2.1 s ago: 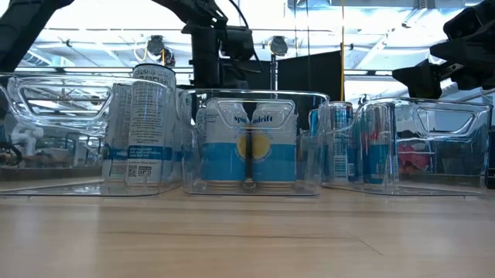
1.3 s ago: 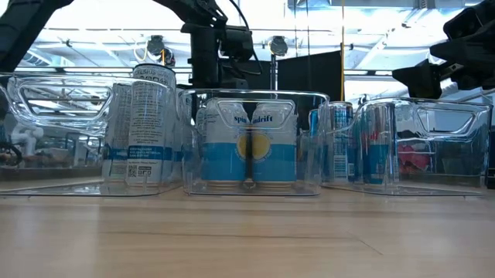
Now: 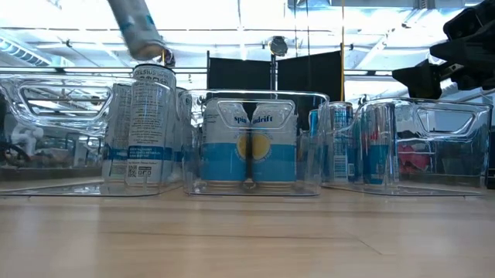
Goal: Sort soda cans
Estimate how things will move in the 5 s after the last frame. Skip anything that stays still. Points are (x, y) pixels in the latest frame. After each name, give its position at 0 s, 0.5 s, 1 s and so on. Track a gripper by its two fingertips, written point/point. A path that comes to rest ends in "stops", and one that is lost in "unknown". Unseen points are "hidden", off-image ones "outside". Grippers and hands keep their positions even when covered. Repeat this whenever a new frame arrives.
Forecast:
white Celsius can with blue band: (132, 15) (117, 10) (101, 7) (66, 36) (68, 55) (75, 60) (83, 62) (96, 71) (97, 113) (105, 124) (112, 127)
robot's left gripper: (118, 3)/outside outside outside (69, 10)/outside (79, 46)/(92, 29) (90, 51)/(104, 36) (91, 52)/(106, 36) (106, 48)/(123, 29) (108, 97)/(128, 87) (111, 107)/(133, 98) (108, 108)/(130, 100)

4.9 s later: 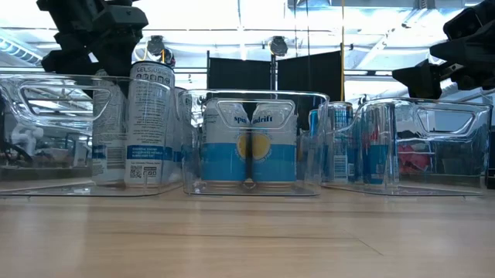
robot's left gripper: (110, 108)/(132, 99) (92, 113)/(120, 104) (109, 86)/(137, 67) (119, 33)/(143, 3) outside (135, 4)/outside (143, 25)/outside (131, 27)/outside (122, 31)/outside (127, 61)/(92, 35) (134, 75)/(118, 58)

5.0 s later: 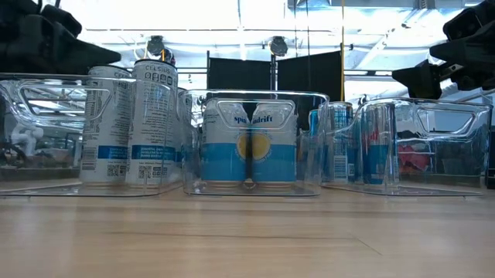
robot's left gripper: (134, 75)/(118, 58) (137, 82)/(129, 68) stops
robot's right gripper: (427, 68)/(393, 87) (427, 68)/(393, 87) (427, 68)/(393, 87) (400, 72)/(382, 93) stops

